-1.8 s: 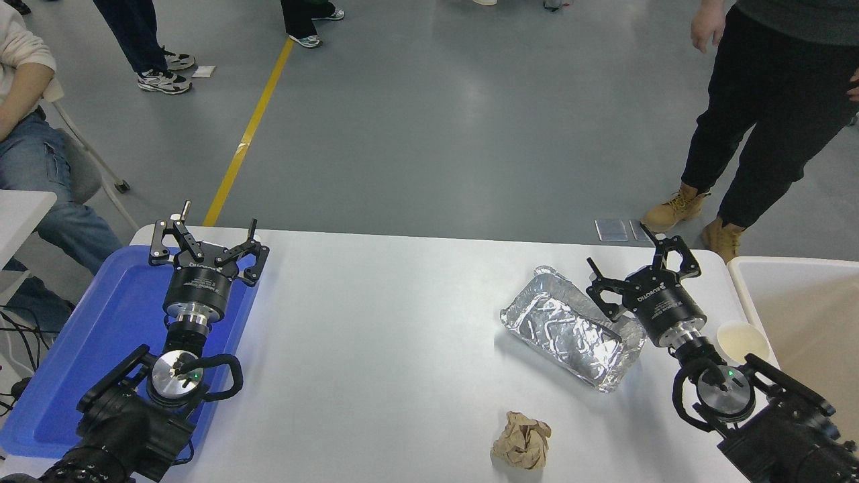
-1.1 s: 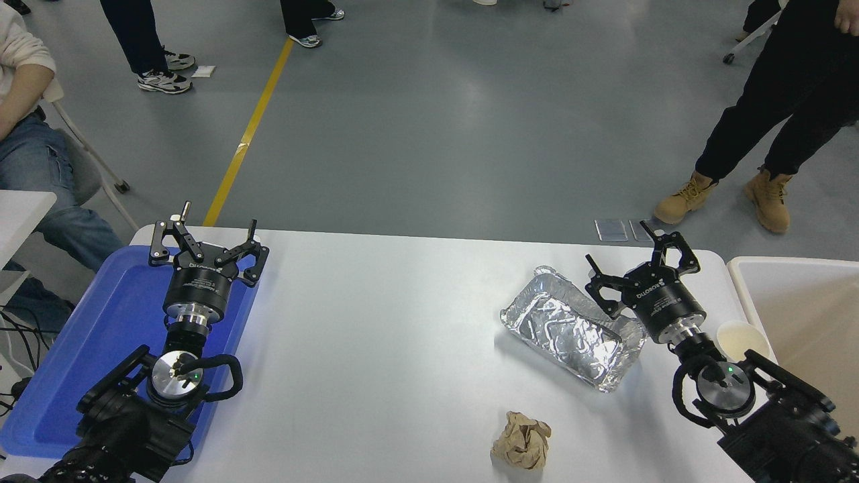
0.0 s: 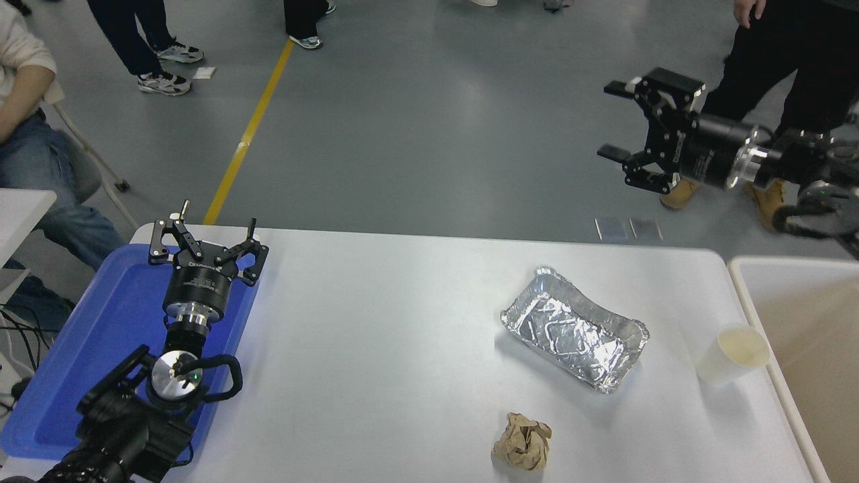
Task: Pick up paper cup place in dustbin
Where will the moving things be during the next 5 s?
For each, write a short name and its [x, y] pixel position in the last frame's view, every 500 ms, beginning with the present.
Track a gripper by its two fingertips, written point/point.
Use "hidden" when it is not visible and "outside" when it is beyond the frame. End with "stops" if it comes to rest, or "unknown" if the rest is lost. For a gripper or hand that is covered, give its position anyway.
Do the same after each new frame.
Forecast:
robot's right gripper: [599, 94]/[598, 154] [618, 140]/[660, 172] [640, 229]/[700, 229] [679, 286]/[751, 271] [652, 293]/[737, 296] [654, 300]/[742, 306] [720, 282]/[804, 285] [785, 287]/outside [787, 325]/[858, 318] [762, 347]/[827, 345] [756, 359]/[806, 359]

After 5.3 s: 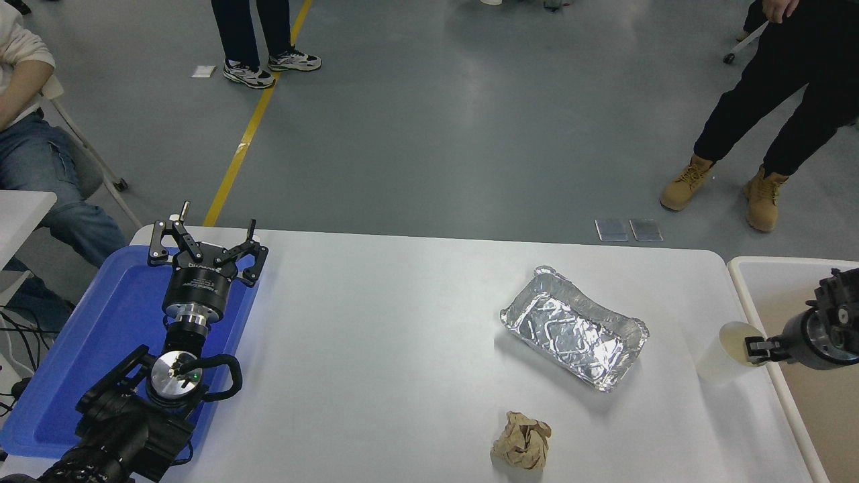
white paper cup: [732, 353] [743, 357] [742, 353] [782, 299] [831, 231] [854, 202] [858, 208] hidden hidden hidden [855, 370]
robot's right gripper: [772, 364]/[778, 364] [769, 364]/[769, 364] [769, 359]/[769, 359] [813, 305]/[813, 305] outside outside outside outside outside outside outside

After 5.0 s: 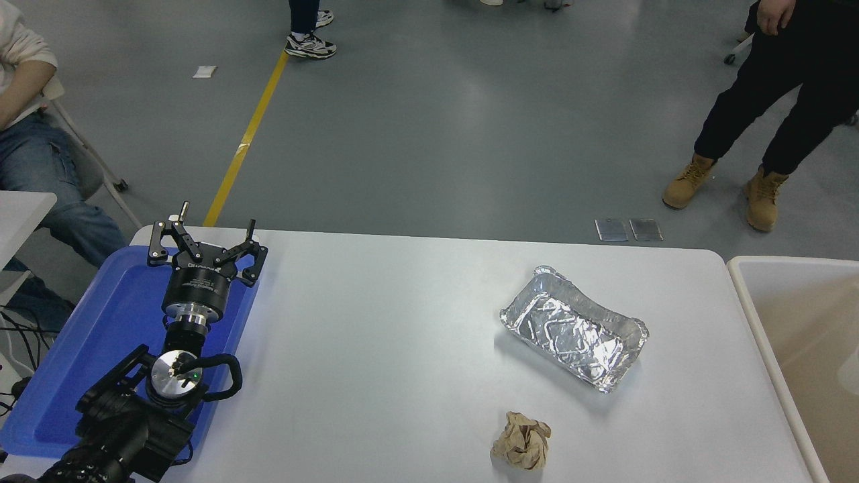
white paper cup: [855, 370] [840, 383] [831, 390] hidden hidden hidden hidden hidden hidden hidden hidden
robot's right gripper: outside outside [830, 385]/outside [816, 320]/outside [758, 226]/[794, 263] [720, 186]/[766, 214] [682, 190]/[742, 194] [624, 235]/[688, 226] [567, 303]/[635, 293] [587, 318]/[658, 309] unknown

